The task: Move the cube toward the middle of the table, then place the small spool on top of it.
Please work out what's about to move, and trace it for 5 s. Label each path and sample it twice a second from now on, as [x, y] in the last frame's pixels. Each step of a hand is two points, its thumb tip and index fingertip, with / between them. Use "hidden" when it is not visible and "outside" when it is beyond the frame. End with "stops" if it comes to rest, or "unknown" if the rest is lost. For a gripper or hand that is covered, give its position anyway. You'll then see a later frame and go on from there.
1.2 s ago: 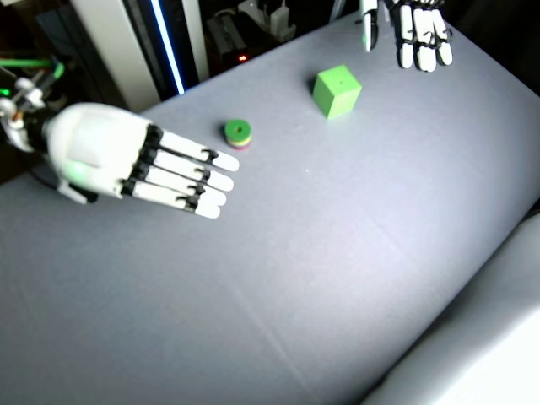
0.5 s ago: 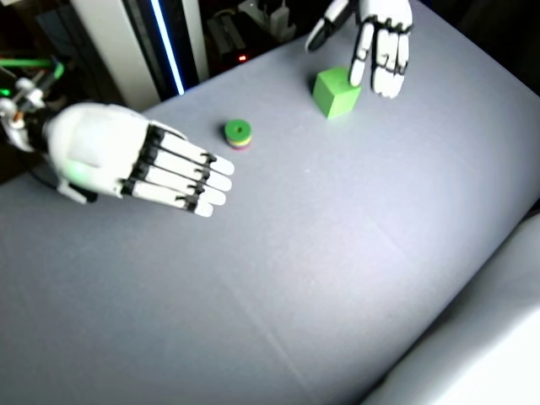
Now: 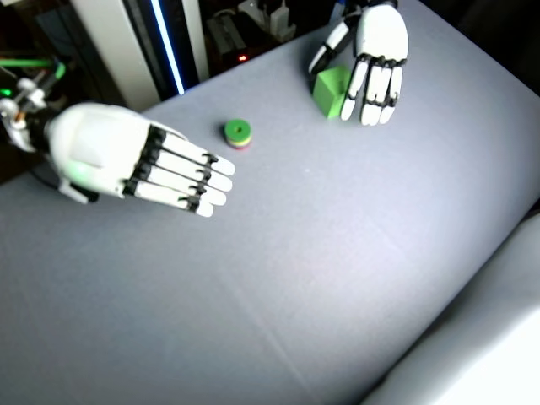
green cube: [337, 91] [349, 107] [337, 139] [326, 159] stops
left robot hand: [187, 141]/[235, 170] [189, 140]/[236, 170] [198, 139]/[250, 160] [206, 137]/[262, 151] [216, 127]/[269, 126] [226, 114]/[273, 97] [228, 121]/[263, 111] [229, 128]/[253, 125] [229, 130]/[251, 130] [229, 131]/[251, 132] [285, 132]/[309, 128]
right robot hand: [311, 73]/[344, 119] [336, 88]/[353, 131] [327, 118]/[341, 165] [310, 140]/[325, 190] [331, 113]/[371, 145] [360, 69]/[433, 72] [351, 56]/[425, 51] [343, 42]/[417, 30] [342, 40]/[417, 27] [343, 40]/[418, 29] [343, 42]/[416, 35]

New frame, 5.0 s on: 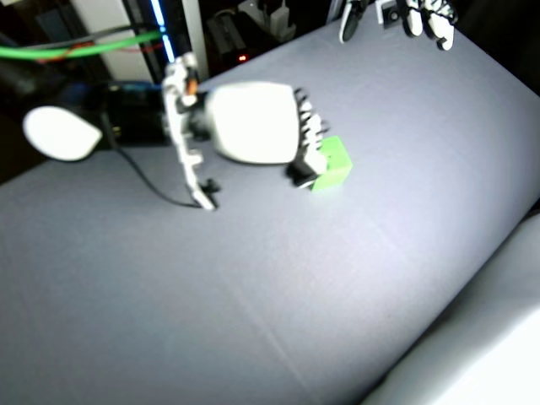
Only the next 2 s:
left robot hand: [285, 132]/[309, 128] [301, 136]/[326, 132] [317, 139]/[343, 135] [325, 138]/[360, 131] [303, 119]/[377, 94]
right robot hand: [343, 42]/[416, 35] [344, 43]/[417, 36] [345, 44]/[418, 37] [347, 44]/[422, 34] [351, 37]/[437, 19]

